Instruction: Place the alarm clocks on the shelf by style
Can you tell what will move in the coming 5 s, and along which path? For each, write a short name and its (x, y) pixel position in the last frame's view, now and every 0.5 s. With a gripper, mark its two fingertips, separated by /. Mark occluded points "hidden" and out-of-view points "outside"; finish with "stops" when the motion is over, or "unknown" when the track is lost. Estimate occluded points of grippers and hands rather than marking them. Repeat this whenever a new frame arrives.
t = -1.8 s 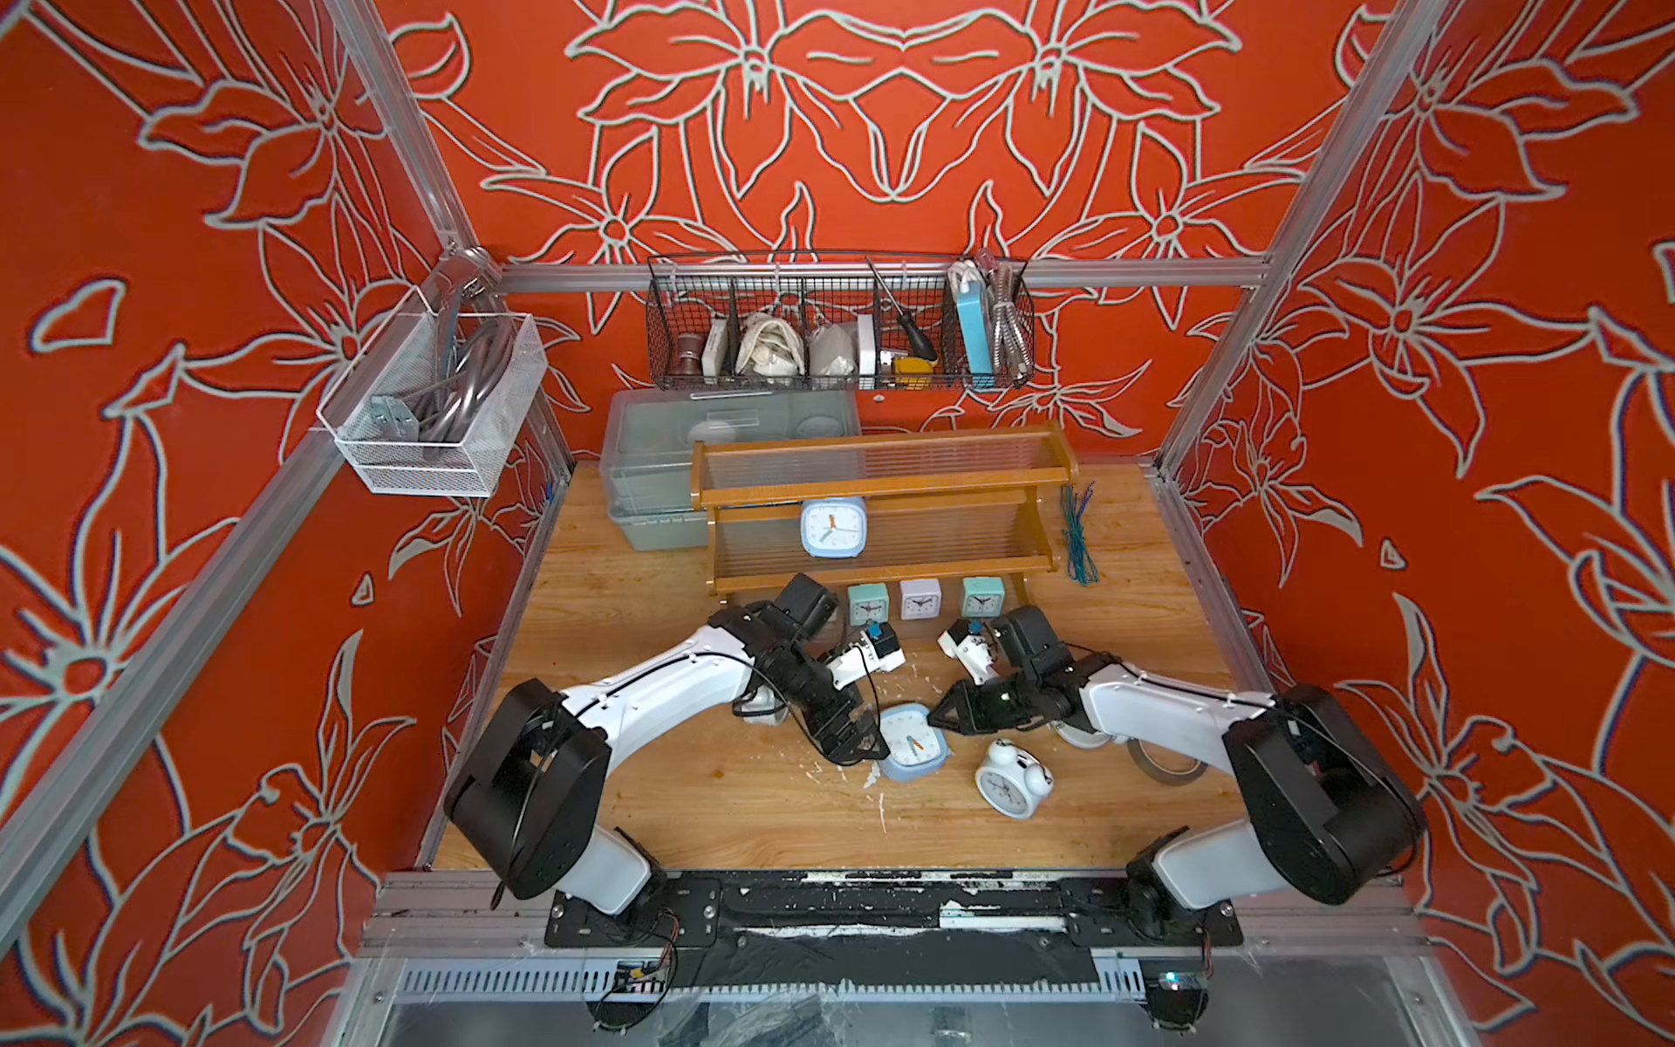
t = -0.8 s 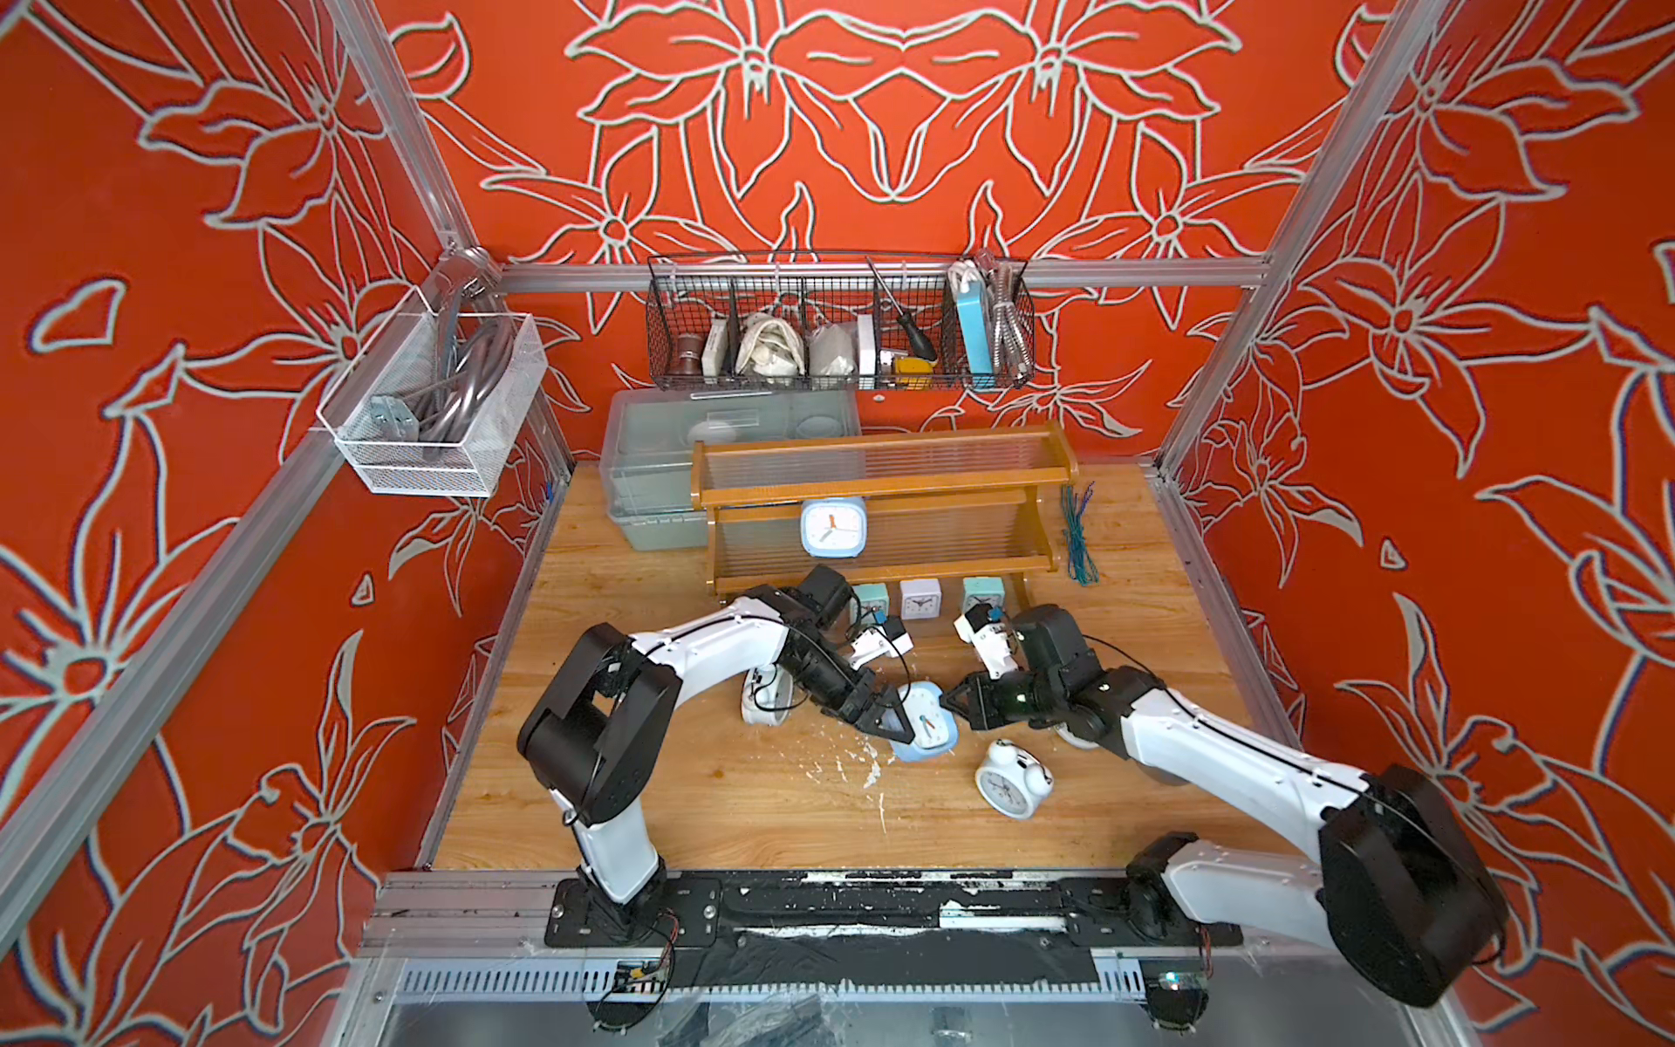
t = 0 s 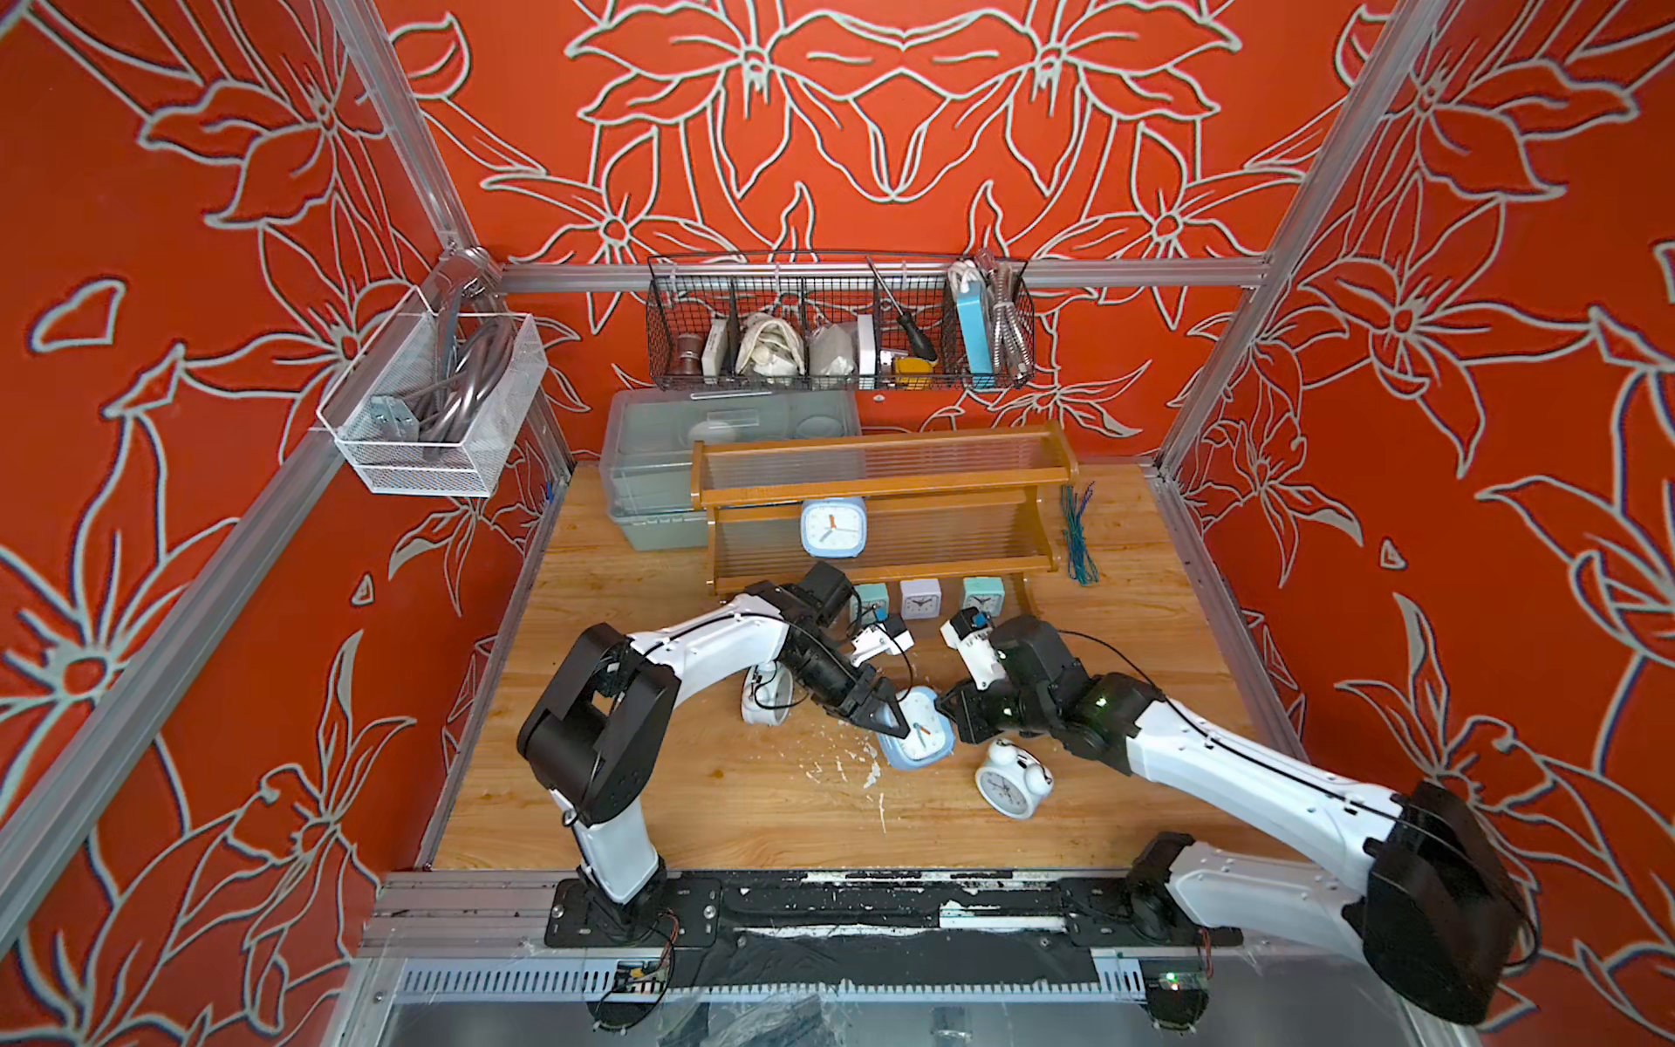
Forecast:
light blue square alarm clock: (916, 728) (910, 730) (895, 729) (887, 749) (885, 749) (882, 681) (893, 620) (879, 616) (867, 619) (866, 629) (865, 639)
robot's left gripper: (886, 727)/(905, 733) (883, 724)/(896, 732) (867, 722)/(871, 743) (862, 740)/(862, 763) (857, 744)/(857, 767) (826, 641)/(833, 678) (826, 624)/(843, 632) (850, 641)/(864, 643) (856, 635)/(865, 639) (855, 646)/(861, 647) (848, 644)/(854, 652)
robot's right gripper: (936, 704)/(940, 703) (933, 704)/(949, 697) (916, 730)/(937, 705) (894, 737)/(905, 710) (890, 733)/(893, 715) (898, 665)/(910, 659) (925, 606)/(934, 605) (899, 614)/(908, 615) (893, 620)/(901, 621) (893, 623)/(903, 624) (893, 641)/(923, 632)

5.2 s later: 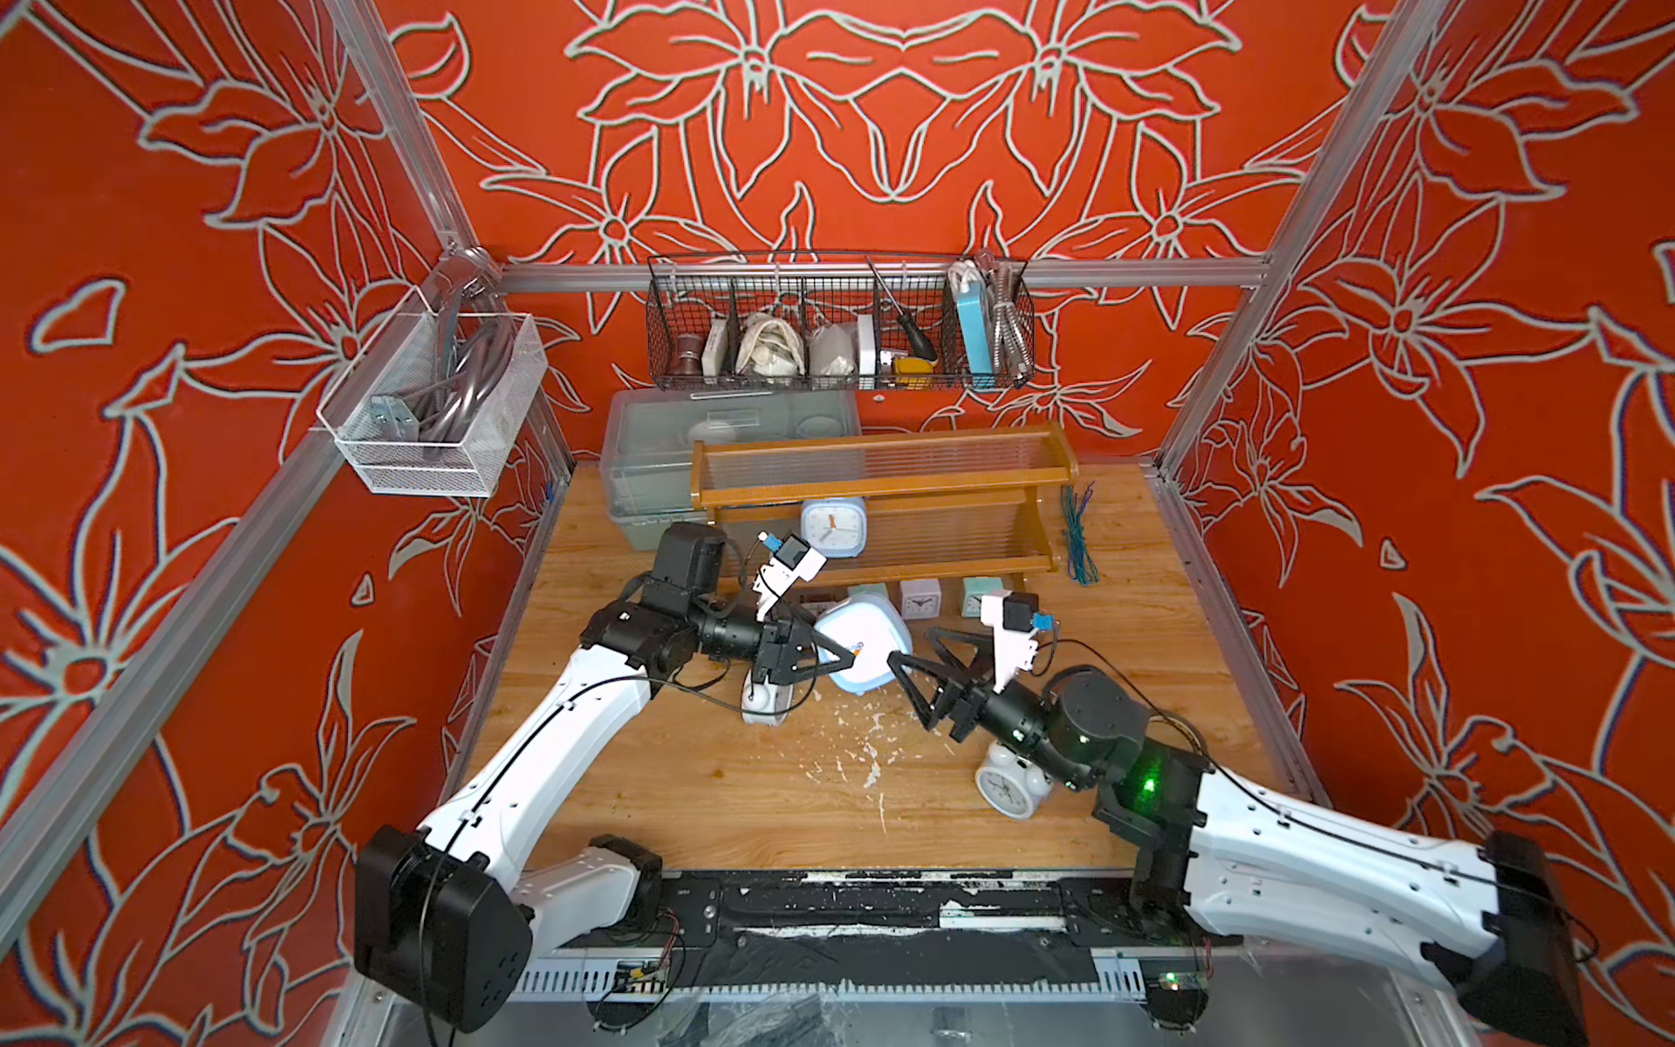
light blue square alarm clock: (864, 641) (852, 660) (848, 673) (848, 677) (861, 664) (895, 637) (934, 588) (945, 548) (945, 536) (945, 527) (933, 523)
robot's left gripper: (846, 646)/(850, 659) (835, 662)/(840, 681) (829, 671)/(837, 691) (827, 672)/(836, 692) (825, 671)/(834, 691) (822, 664)/(838, 701) (791, 638)/(812, 672) (785, 634)/(806, 666) stops
robot's right gripper: (892, 653)/(927, 630) (886, 668)/(908, 623) (874, 682)/(888, 640) (866, 676)/(879, 645) (863, 668)/(873, 645) (888, 658)/(899, 637) (951, 586)/(969, 572) (955, 540)/(976, 530) (951, 532)/(973, 523) (952, 525)/(975, 519) (936, 520)/(959, 513)

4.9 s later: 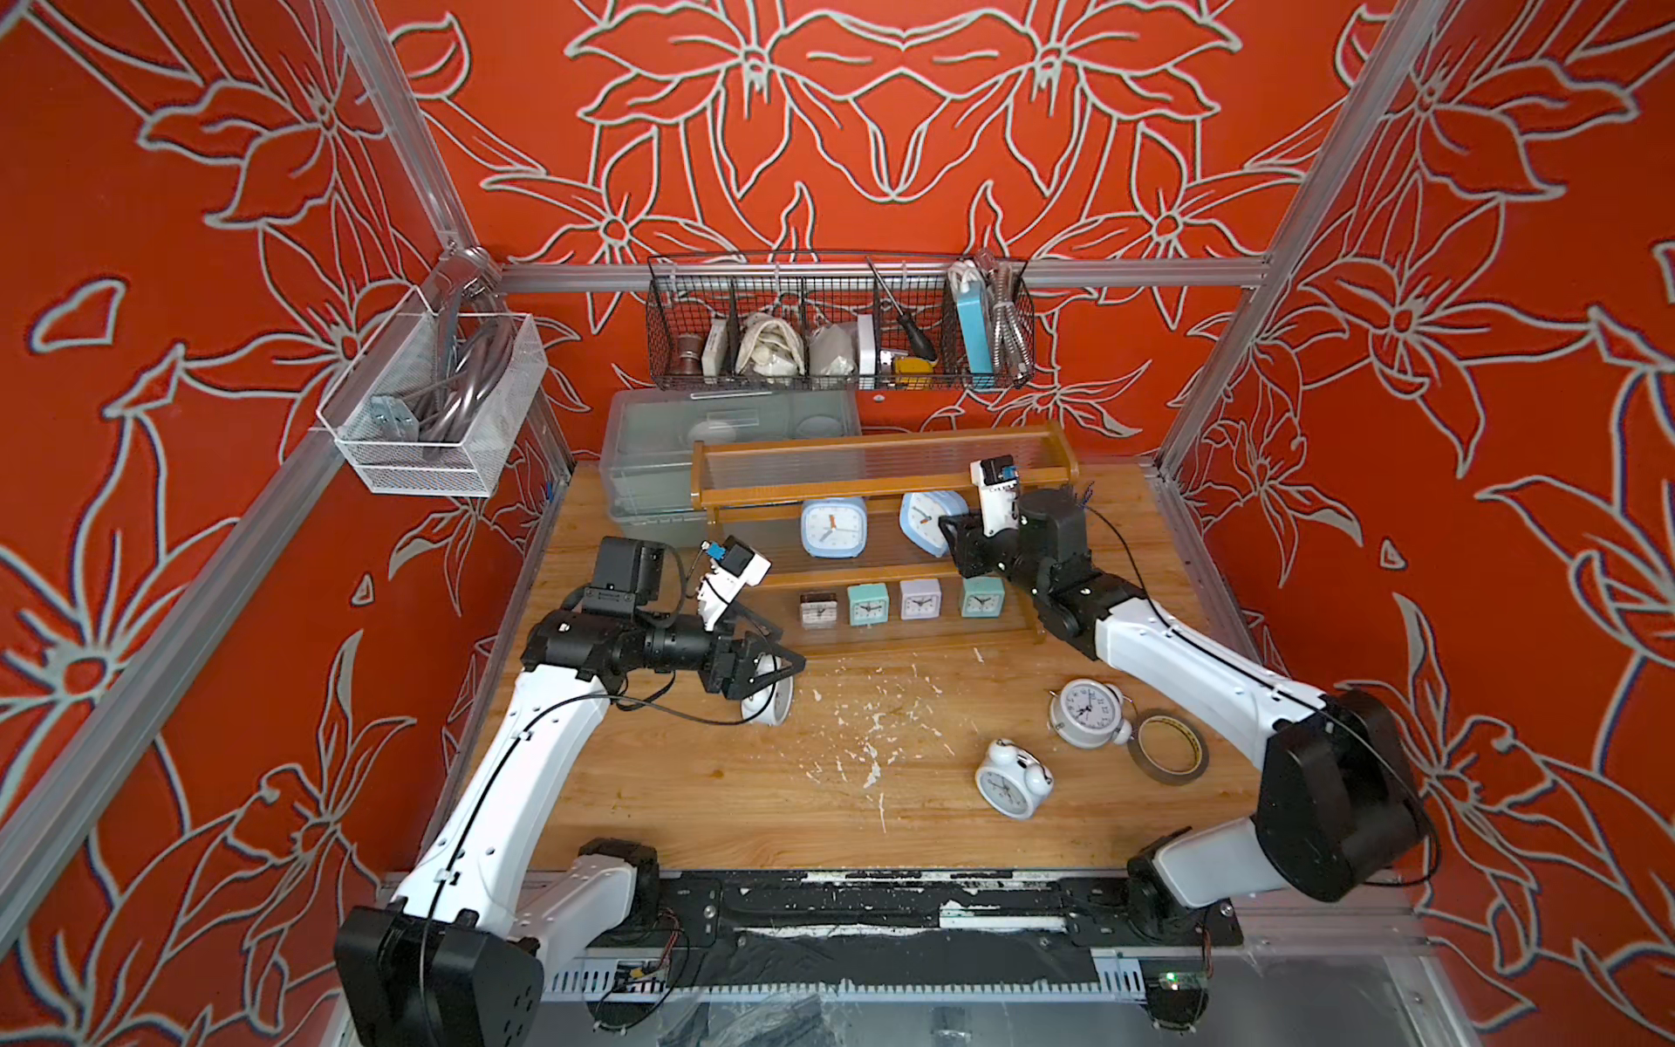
robot's left gripper: (781, 634)/(801, 662) (779, 633)/(800, 661) (778, 632)/(799, 660) (777, 631)/(797, 659) (777, 631)/(797, 659) (776, 630)/(796, 658) (774, 631)/(795, 658) (766, 629)/(792, 658) (736, 653)/(779, 686) (730, 675)/(776, 712) (747, 678)/(785, 708)
robot's right gripper: (940, 521)/(963, 514) (934, 518)/(958, 512) (934, 527)/(967, 520) (943, 527)/(965, 522) (951, 525)/(968, 521) (957, 525)/(970, 521) (959, 525)/(972, 521) (958, 536)/(990, 526) (949, 597)/(988, 584) (947, 623)/(985, 608) (946, 635)/(983, 621)

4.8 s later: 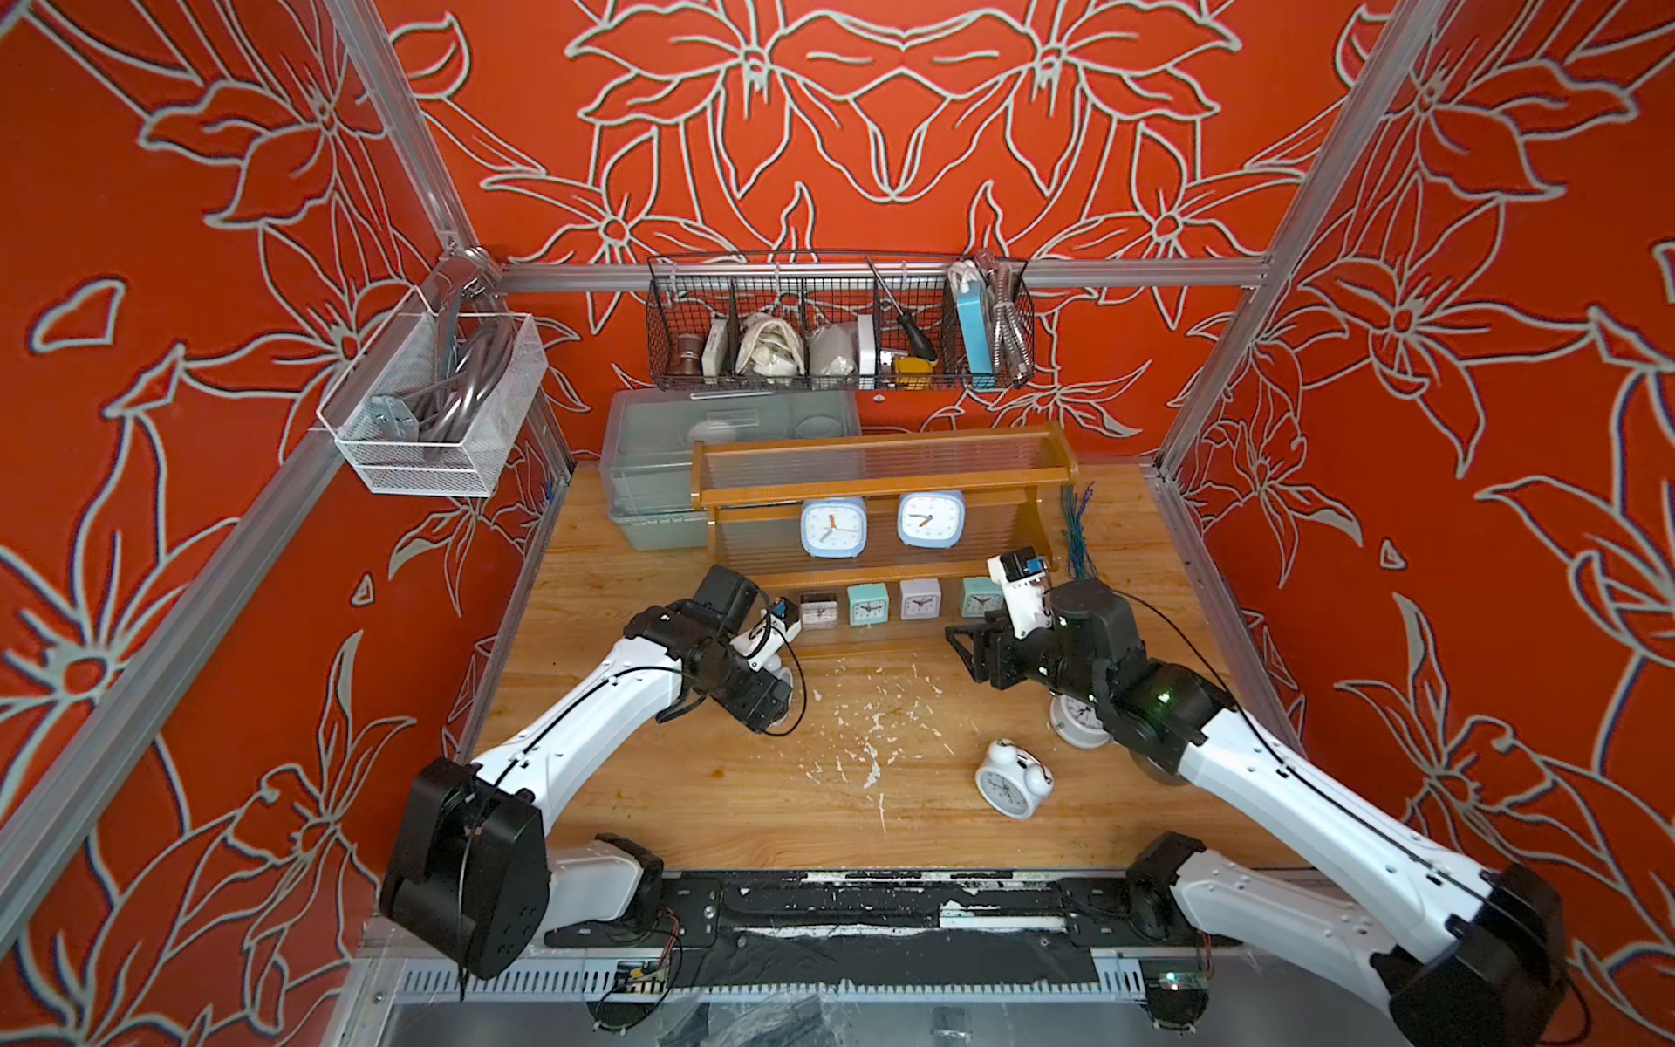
white twin-bell alarm clock: (767, 694) (774, 694) (780, 697) (789, 710) (813, 717) (842, 711) (851, 706) (858, 693) (865, 676) (869, 630) (856, 545)
robot's left gripper: (743, 678)/(783, 711) (749, 680)/(786, 709) (758, 684)/(783, 707) (782, 693)/(800, 719) (808, 689)/(820, 715) (834, 677)/(842, 701) (843, 670)/(849, 691) (844, 669)/(849, 691) (830, 652)/(839, 683) (768, 611)/(791, 637) (735, 608)/(771, 627)
robot's right gripper: (946, 632)/(984, 618) (943, 636)/(979, 622) (940, 639)/(976, 624) (917, 668)/(943, 644) (896, 705)/(909, 675) (884, 715)/(896, 679) (869, 722)/(874, 684) (868, 720)/(870, 695) (870, 729)/(873, 703) (889, 635)/(896, 611) (876, 572)/(883, 550)

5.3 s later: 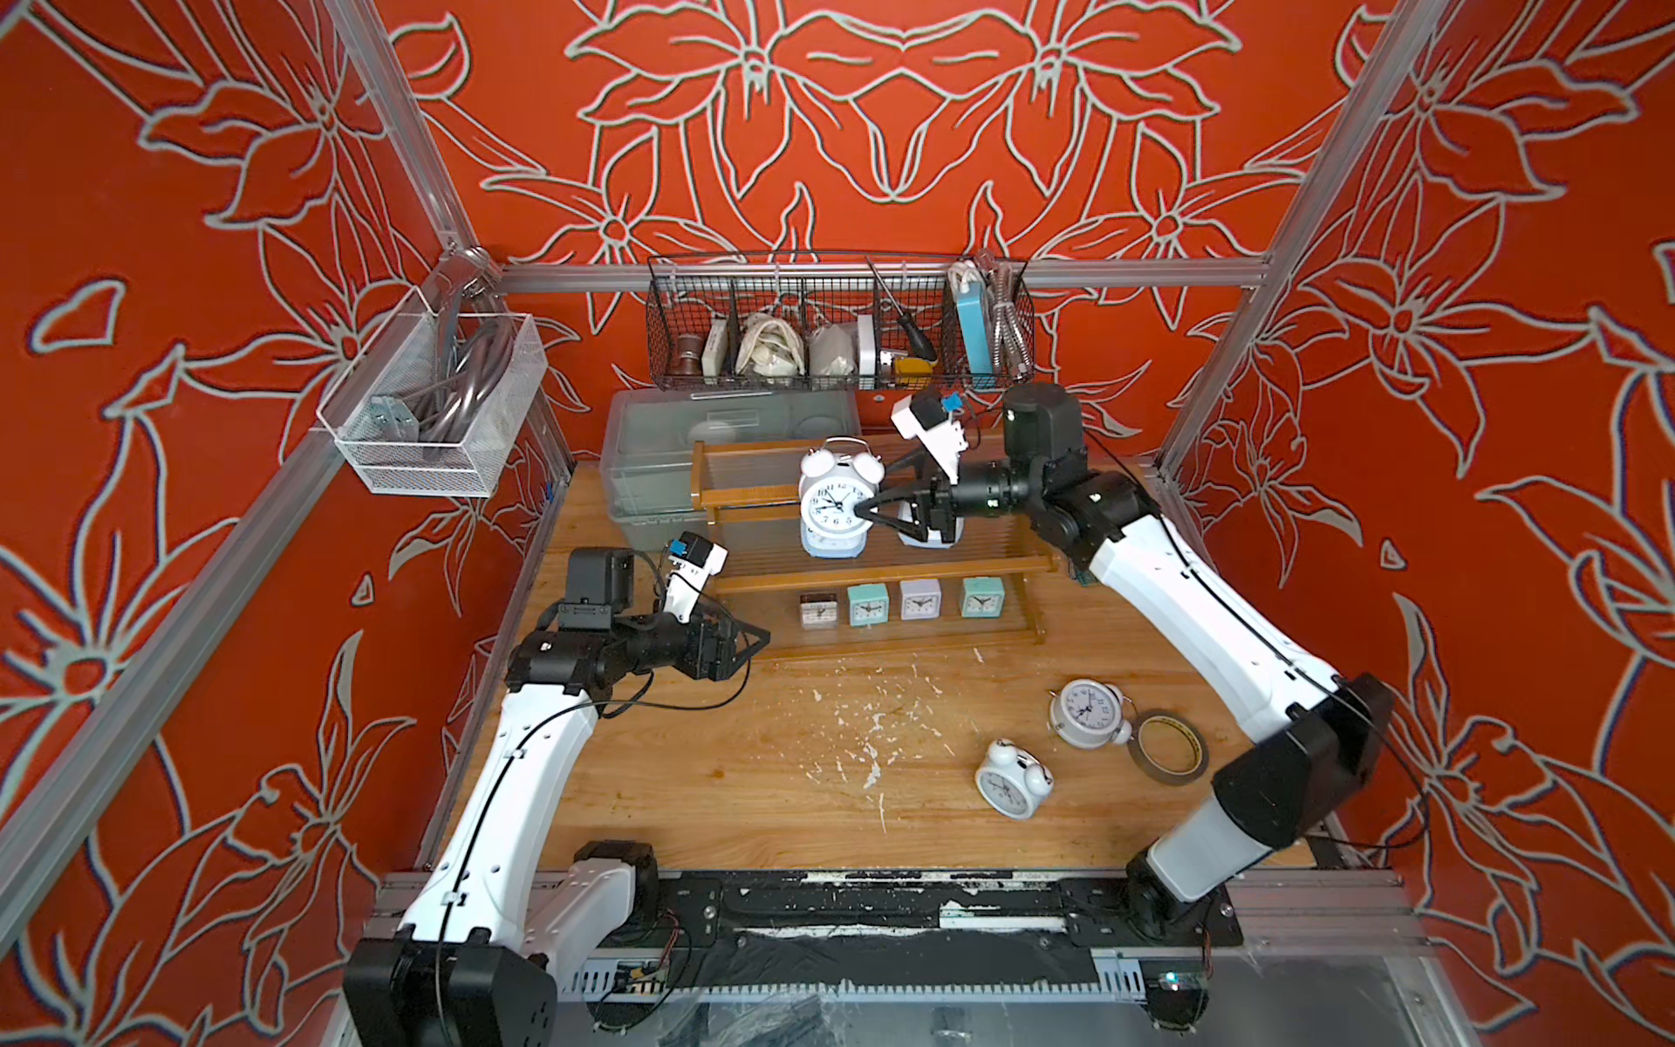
white twin-bell alarm clock: (837, 495) (800, 453) (775, 442) stops
robot's left gripper: (729, 619)/(766, 636) (738, 631)/(772, 649) (742, 632)/(774, 651) (743, 634)/(775, 653) (743, 636)/(775, 655) (743, 636)/(775, 655) (743, 636)/(775, 655) (744, 637)/(775, 656) (750, 645)/(780, 664) (794, 671)/(818, 702) (876, 696)/(880, 754)
robot's right gripper: (857, 509)/(863, 484) (809, 445)/(815, 424) (789, 451)/(796, 433) (789, 450)/(798, 432) (794, 449)/(803, 431) (796, 449)/(805, 431) (794, 452)/(808, 424) (803, 468)/(823, 428) (860, 516)/(896, 481) (914, 610)/(958, 582) (962, 663)/(1012, 635)

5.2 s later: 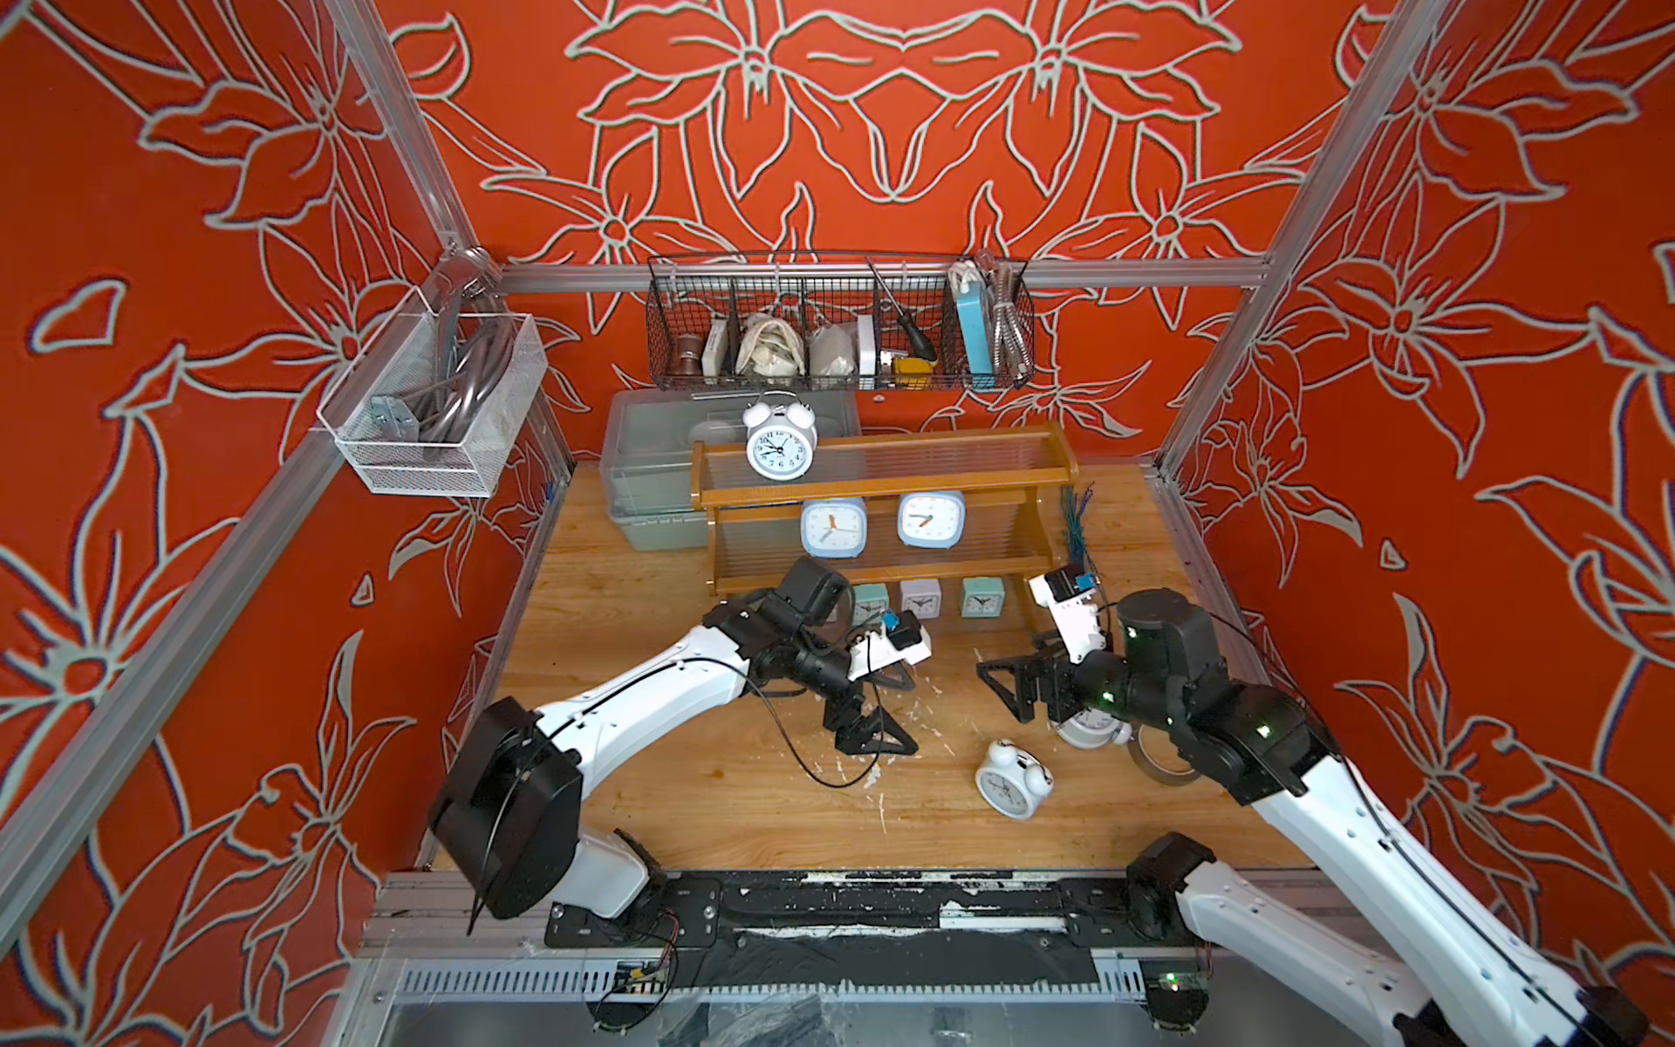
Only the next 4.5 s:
white twin-bell alarm clock: (1013, 780) (1013, 780) (1013, 780) (1013, 781) (1014, 783) (993, 768) (935, 730) (888, 717) (868, 717) (864, 717)
robot's left gripper: (912, 688)/(914, 749) (969, 720)/(964, 784) (994, 726)/(990, 790) (1000, 752)/(998, 799) (998, 763)/(997, 792) (984, 765)/(984, 794) (917, 712)/(920, 741) (862, 696)/(865, 725) (844, 706)/(846, 736) (841, 703)/(843, 733)
robot's right gripper: (978, 668)/(1031, 641) (1012, 679)/(1068, 653) (1019, 687)/(1075, 661) (1021, 696)/(1077, 671) (1017, 699)/(1073, 675) (1015, 697)/(1071, 673) (990, 694)/(1038, 661) (950, 687)/(980, 644) (921, 732)/(925, 675) (896, 748)/(901, 688)

